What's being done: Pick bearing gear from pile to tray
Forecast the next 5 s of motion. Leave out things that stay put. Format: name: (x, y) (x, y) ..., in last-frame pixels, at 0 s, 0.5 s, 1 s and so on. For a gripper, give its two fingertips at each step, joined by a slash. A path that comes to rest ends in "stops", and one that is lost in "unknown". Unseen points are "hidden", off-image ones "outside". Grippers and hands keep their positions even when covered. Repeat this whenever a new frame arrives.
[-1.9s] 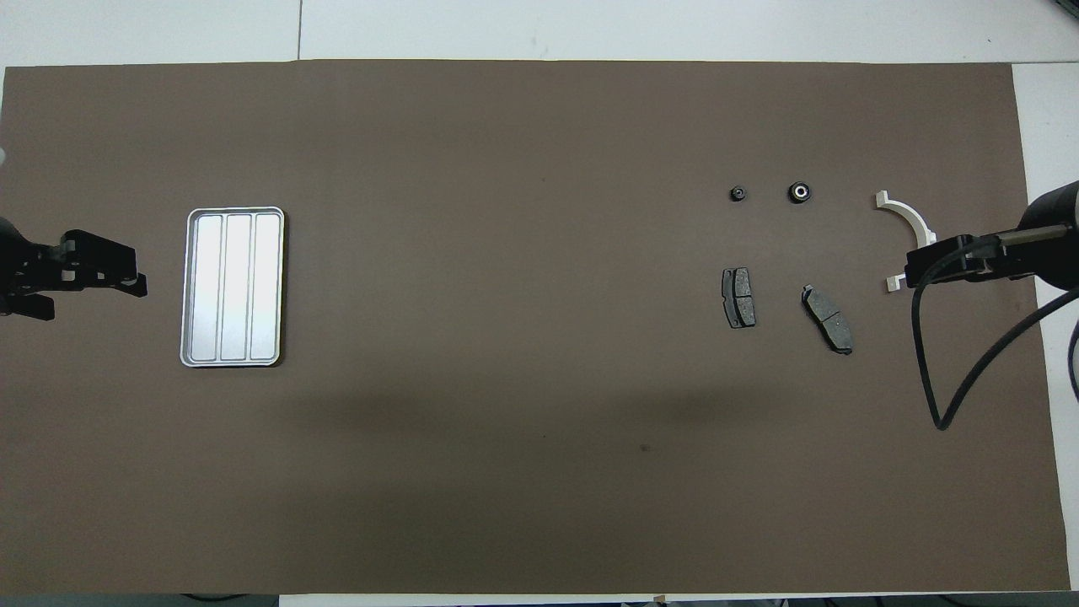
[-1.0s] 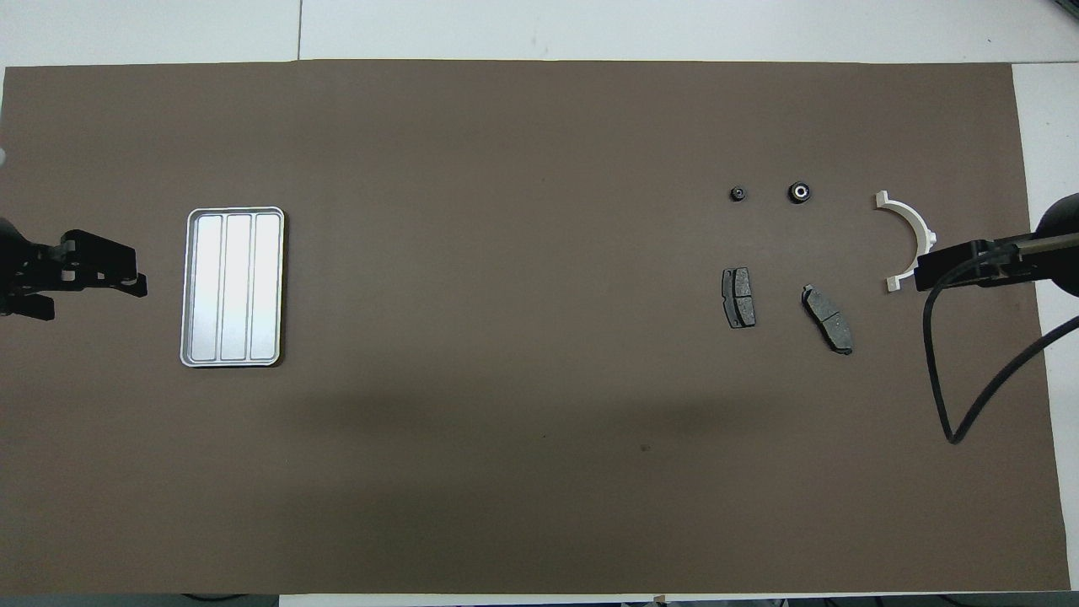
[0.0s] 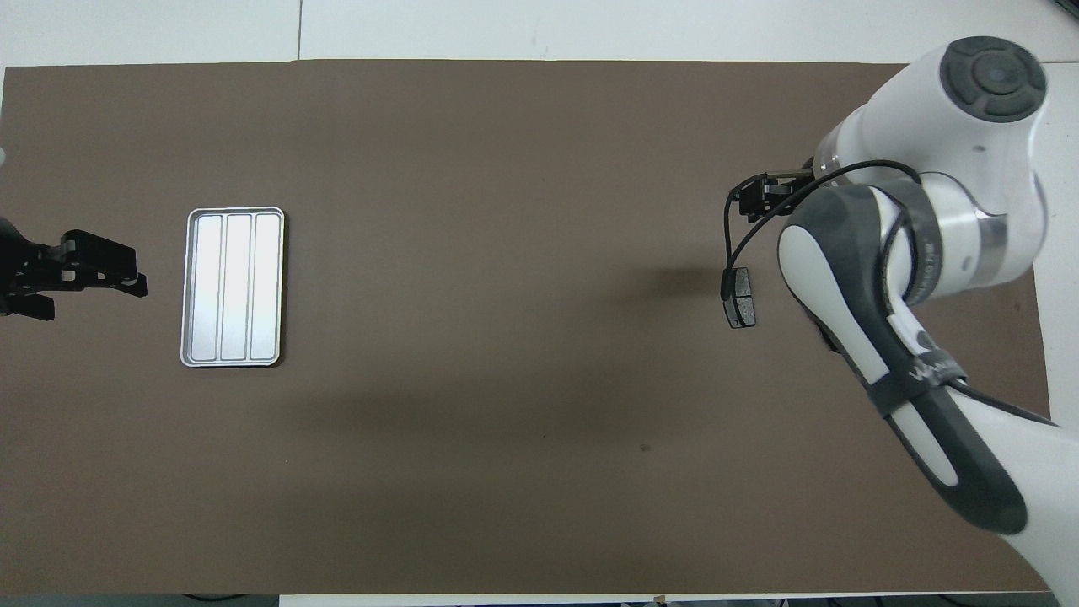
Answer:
robot's right gripper: (821, 215)/(752, 214) (771, 206)/(711, 202) (766, 193)/(709, 188) (771, 192)/(714, 187) (773, 198)/(718, 191) (759, 199)/(717, 193) (746, 197)/(725, 193) (742, 197)/(728, 194) (782, 204)/(766, 202) (690, 261)/(669, 255) (505, 320)/(489, 310)

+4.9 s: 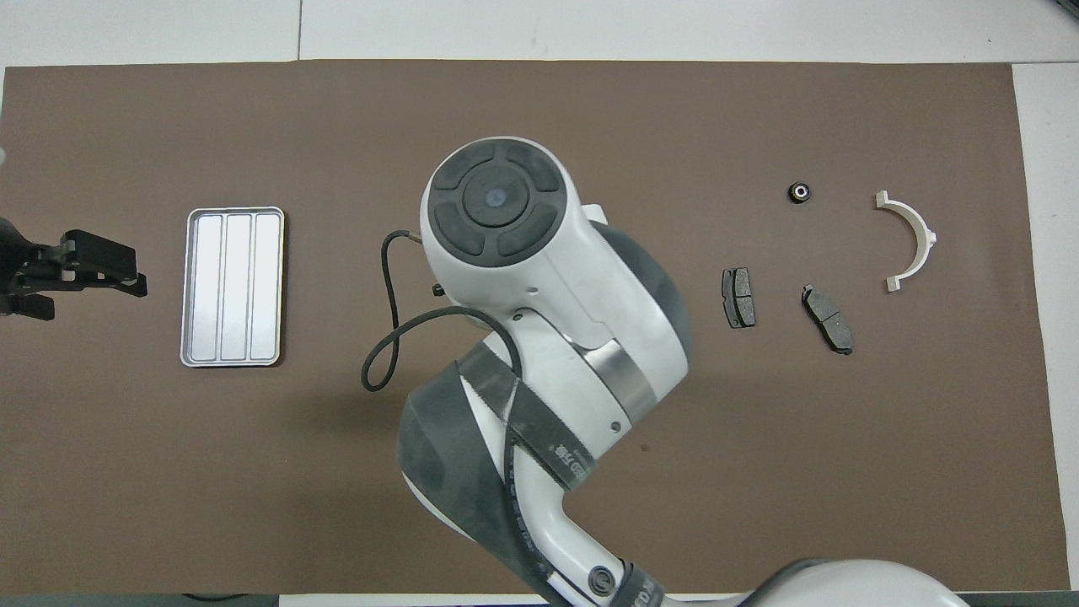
robot's left gripper: (135, 285)/(47, 307) (135, 285)/(47, 307) (135, 285)/(47, 307) (135, 286)/(48, 308) (134, 283)/(47, 309) (286, 250)/(212, 285) (487, 267)/(431, 299) (505, 298)/(463, 321) (503, 302)/(466, 323) (505, 311)/(478, 326) (506, 322)/(489, 331)
robot's right gripper: (522, 315)/(505, 305) (481, 333)/(468, 324) (489, 324)/(478, 315) (499, 327)/(487, 318) (570, 283)/(517, 245) (802, 192)/(727, 181) (847, 204)/(782, 197) (839, 198)/(778, 190) (836, 195)/(778, 187) (834, 198)/(777, 190) (827, 199)/(783, 191)

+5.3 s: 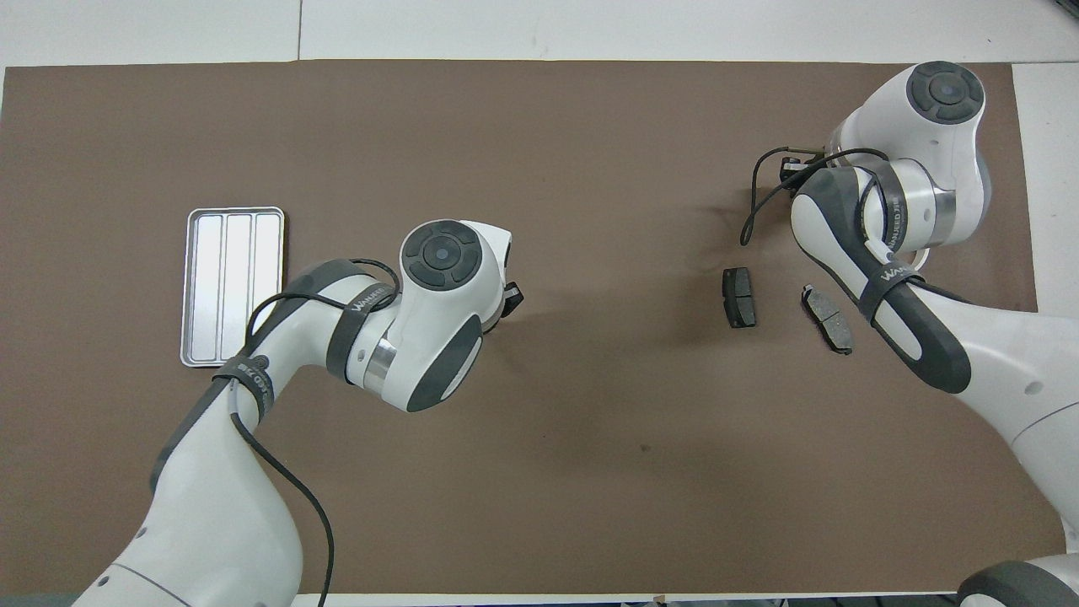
robot's left gripper: (489, 322)/(477, 329) (296, 308)/(281, 312) (233, 327)/(219, 329) (234, 337)/(220, 338) (236, 336)/(223, 338) (251, 332)/(199, 338) (269, 302)/(210, 318) (343, 298)/(286, 324) (467, 281)/(417, 317) (505, 292)/(462, 323) (502, 297)/(468, 322)
robot's right gripper: (817, 196)/(794, 192) (820, 201)/(798, 197) (825, 199)/(797, 198) (598, 281)/(570, 267) (502, 323)/(482, 309) (494, 312)/(476, 299) (504, 314)/(474, 292) (555, 277)/(507, 242) (616, 245)/(562, 217) (721, 207)/(658, 198) (843, 207)/(770, 212)

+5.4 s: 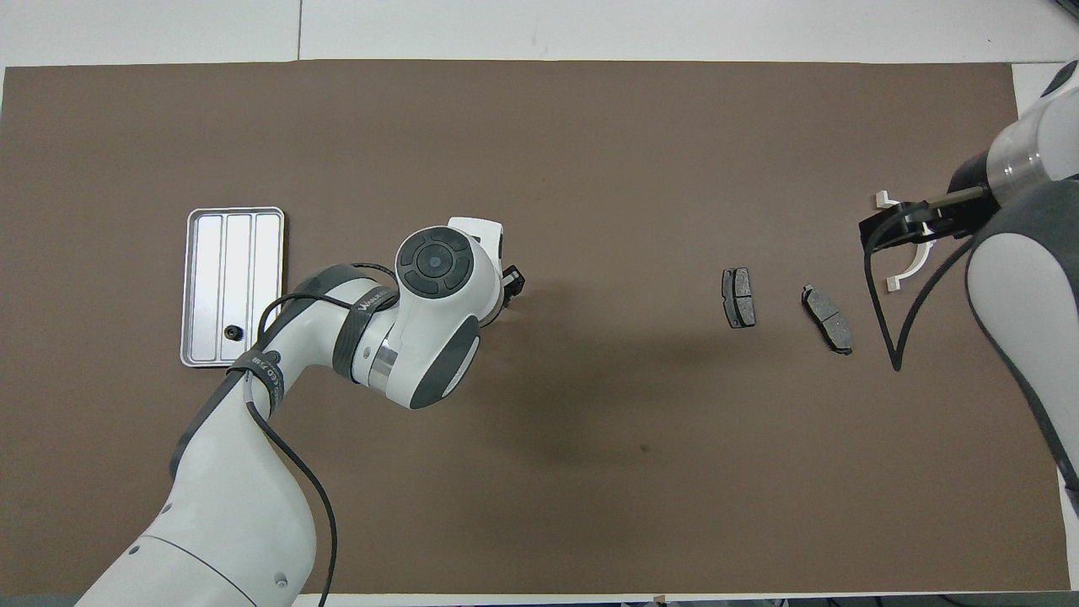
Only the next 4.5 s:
robot's left gripper: (500, 299)/(471, 321) (480, 296)/(463, 309) (305, 262)/(284, 273) (237, 267)/(216, 275) (241, 275)/(221, 282) (247, 277)/(218, 286) (201, 264)/(135, 286) (169, 303)/(91, 326) (167, 301)/(89, 323) (155, 299)/(74, 318)
robot's right gripper: (949, 227)/(866, 242) (1031, 284)/(934, 298) (1035, 283)/(938, 296) (1034, 274)/(937, 287) stops

